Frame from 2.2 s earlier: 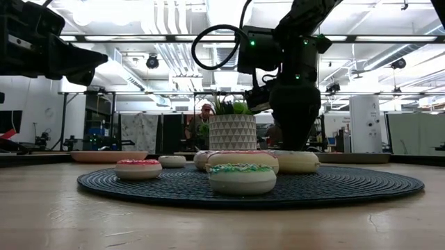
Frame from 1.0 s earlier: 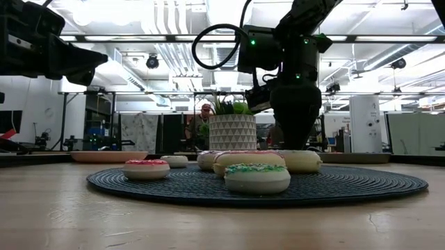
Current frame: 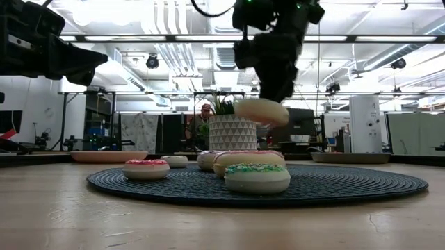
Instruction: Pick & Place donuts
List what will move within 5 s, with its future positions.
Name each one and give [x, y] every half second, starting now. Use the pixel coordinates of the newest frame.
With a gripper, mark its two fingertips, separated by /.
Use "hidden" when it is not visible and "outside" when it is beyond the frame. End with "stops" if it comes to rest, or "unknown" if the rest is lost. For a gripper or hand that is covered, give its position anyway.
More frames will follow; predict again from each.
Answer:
large white-frosted donut: [261, 113] [233, 76] [204, 53] [199, 51] [193, 48] stops
robot's left gripper: [103, 63]/[103, 63] [103, 63]/[103, 63] [103, 63]/[103, 63] [103, 63]/[103, 63] [103, 63]/[103, 63] [105, 24]/[105, 24] outside outside outside [127, 10]/[127, 1] [132, 22]/[132, 3]
robot's right gripper: [261, 115]/[263, 119] [233, 80]/[235, 86] [206, 59]/[209, 65] [196, 55]/[198, 61] [195, 52]/[197, 58] stops

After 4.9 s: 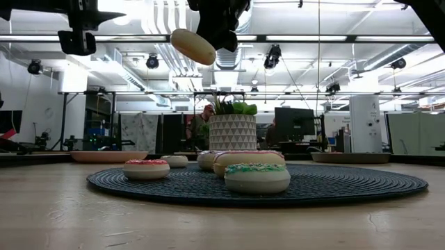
robot's left gripper: [131, 19]/[131, 1] [134, 27]/[134, 9] [142, 31]/[143, 12] [146, 29]/[147, 10] [155, 30]/[157, 12] [164, 31]/[167, 12] [172, 30]/[176, 1] [178, 38]/[186, 11] [170, 36]/[178, 9] [174, 42]/[182, 17] [178, 42]/[187, 17]

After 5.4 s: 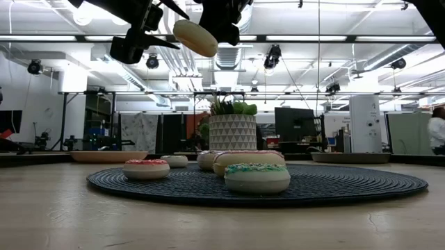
large white-frosted donut: [195, 38] [195, 38] [195, 38] [195, 38] [195, 38] [195, 38] [195, 37] [195, 37] [195, 37] [195, 38] [190, 49]
robot's left gripper: [180, 43]/[189, 19] [183, 44]/[192, 19] [184, 41]/[191, 21] [184, 39]/[191, 22] [185, 37]/[191, 23] [187, 34]/[192, 20] [186, 35]/[191, 23] [187, 34]/[191, 23] [187, 34]/[191, 23] [187, 35]/[191, 23] [184, 44]/[189, 34]
robot's right gripper: [196, 43]/[199, 49] [196, 43]/[199, 49] [196, 43]/[199, 49] [196, 43]/[199, 49] [196, 43]/[199, 49] [196, 43]/[199, 49] [196, 43]/[199, 49] [196, 43]/[199, 49] [196, 40]/[200, 51] [201, 20]/[206, 36] outside/[219, 9]

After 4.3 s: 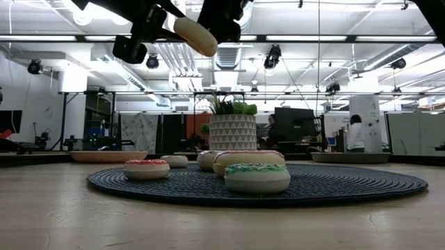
large white-frosted donut: [195, 37] [195, 41] [181, 60] [152, 63] [128, 67] [119, 82] [115, 92] [123, 92] [124, 101] [129, 119] [125, 137]
robot's left gripper: [187, 35]/[191, 23] [187, 38]/[192, 27] [174, 55]/[180, 46] [142, 57]/[148, 51] [120, 60]/[127, 55] [106, 72]/[114, 68] [109, 87]/[116, 83] [116, 84]/[122, 80] [119, 94]/[125, 90] [123, 113]/[129, 109] [118, 131]/[124, 127]
robot's right gripper: [197, 34]/[202, 48] outside/[214, 15] outside/[224, 13] [224, 0]/[226, 17] [224, 1]/[226, 17] [224, 1]/[226, 18] [224, 1]/[226, 18] [224, 3]/[226, 19] [224, 7]/[227, 22] stops

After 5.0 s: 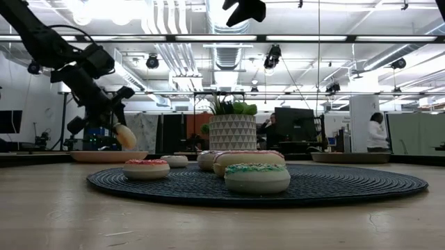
large white-frosted donut: [125, 137] [122, 138] [117, 141] [118, 144] [118, 144] [118, 145] [118, 146] [118, 146] [114, 150] stops
robot's left gripper: [119, 130]/[125, 126] [116, 132]/[122, 127] [112, 134]/[117, 130] [114, 140]/[119, 136] [113, 141]/[119, 136] [113, 141]/[120, 135] [115, 144]/[124, 135] [112, 146]/[122, 138] [104, 143]/[115, 135] [99, 139]/[111, 131] [113, 126]/[124, 118]

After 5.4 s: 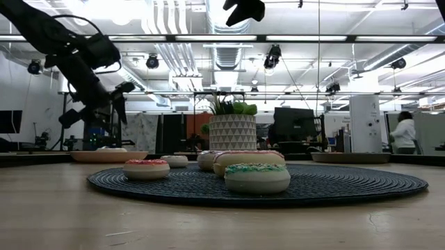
robot's left gripper: [114, 131]/[125, 123] [117, 140]/[117, 140] [115, 149]/[115, 149] [111, 151]/[112, 151] [109, 149]/[109, 149] [108, 149]/[108, 149] [112, 148]/[112, 148] [146, 114]/[146, 114] [167, 75]/[168, 75] [170, 45]/[170, 45] [169, 27]/[169, 27]
robot's right gripper: [225, 10]/[228, 24] [225, 10]/[228, 24] [225, 10]/[228, 24] [225, 10]/[228, 24] [225, 10]/[228, 24] [225, 10]/[228, 24] [225, 10]/[228, 24] [226, 10]/[228, 24] [230, 11]/[231, 23] [244, 1]/[245, 14] [258, 0]/[259, 14]

